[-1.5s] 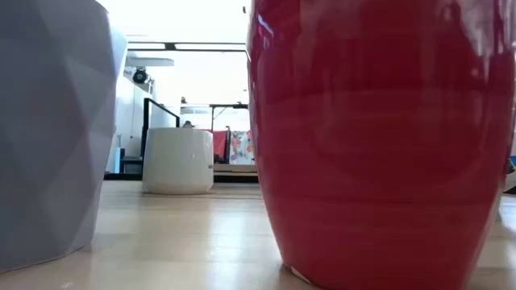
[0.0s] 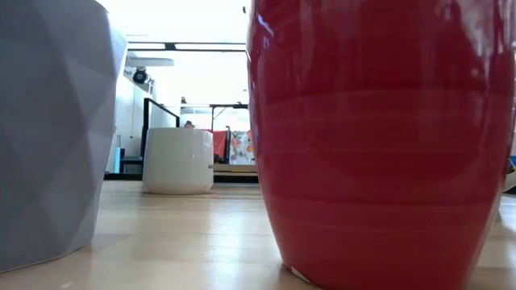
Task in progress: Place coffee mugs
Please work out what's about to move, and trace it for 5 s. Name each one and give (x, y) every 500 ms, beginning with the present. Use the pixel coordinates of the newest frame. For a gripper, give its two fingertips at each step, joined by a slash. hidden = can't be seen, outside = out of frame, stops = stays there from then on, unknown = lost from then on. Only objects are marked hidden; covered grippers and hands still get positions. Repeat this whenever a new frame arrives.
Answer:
left gripper: outside outside outside (133, 53)/(129, 56) (131, 31)/(128, 36) (118, 0)/(110, 8) outside (146, 11)/(141, 14) (169, 50)/(168, 59) (181, 109)/(176, 116) (180, 129)/(175, 132)

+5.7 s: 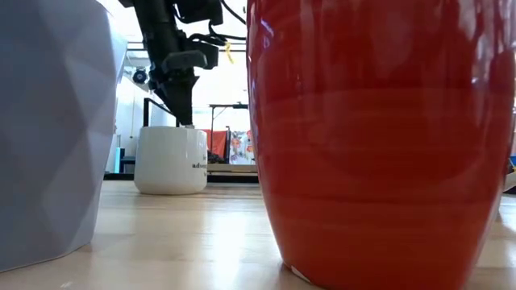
white mug with black lettering: (171, 160) (171, 160) (171, 160) (167, 160) (185, 120) (209, 91) (209, 116) (206, 127) (205, 132) (207, 144) (207, 144)
left gripper: (190, 130)/(185, 130) (181, 141)/(175, 142) (171, 153)/(165, 153) (176, 159)/(148, 158) (203, 120)/(164, 121) (226, 92)/(191, 95) (223, 116)/(193, 118) (219, 128)/(191, 129) (217, 134)/(189, 134) (216, 146)/(190, 144) (214, 146)/(191, 145)

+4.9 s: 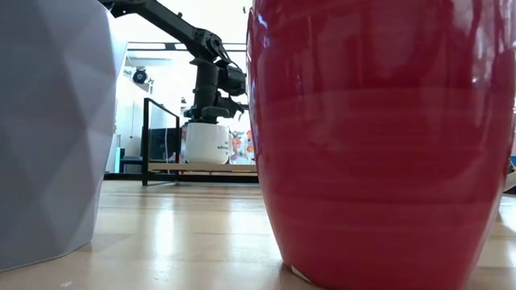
left gripper: (216, 146)/(190, 144) (208, 145)/(198, 145) (207, 133)/(202, 133) (194, 74)/(190, 75) (168, 5)/(164, 7) (122, 2)/(116, 4) (133, 35)/(142, 55) (142, 42)/(153, 63) (144, 44)/(154, 65) (144, 45)/(154, 66) (143, 48)/(152, 68)
right gripper: outside outside outside outside outside outside outside outside outside (236, 102)/(239, 106) (227, 114)/(230, 118)

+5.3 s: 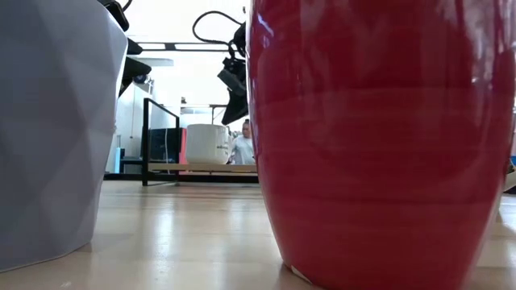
white mug with black lettering: (207, 144) (206, 144) (201, 145) (201, 145) (200, 145) (199, 145) (197, 145) stops
right gripper: (222, 122)/(225, 125) (226, 125)/(229, 128) (221, 132)/(224, 135) (219, 126)/(222, 128) (216, 124)/(219, 126) (213, 127)/(216, 130) (211, 127)/(214, 129) (216, 126)/(219, 129) (215, 127)/(219, 129) (210, 128)/(214, 130) (206, 128)/(210, 130)

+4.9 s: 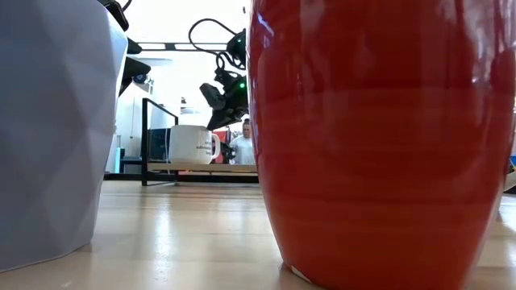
left gripper: (143, 50)/(152, 68) (143, 50)/(152, 68) (148, 48)/(155, 67) (160, 43)/(164, 63) (162, 45)/(165, 64) (164, 47)/(166, 65) stops

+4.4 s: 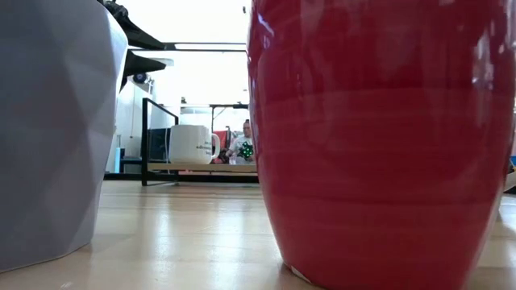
blue leaf-patterned mug: hidden hidden hidden hidden hidden hidden hidden (250, 110) (243, 123) (246, 126) (246, 128)
left gripper: (166, 48)/(166, 65) (166, 48)/(167, 66) (166, 48)/(167, 66) (165, 47)/(166, 65) (163, 44)/(165, 63) (160, 40)/(163, 61) (158, 39)/(162, 61) (156, 45)/(160, 65) stops
right gripper: outside outside outside outside outside outside outside (246, 105)/(265, 110) (237, 118)/(257, 124) (239, 121)/(260, 126) (239, 123)/(260, 128)

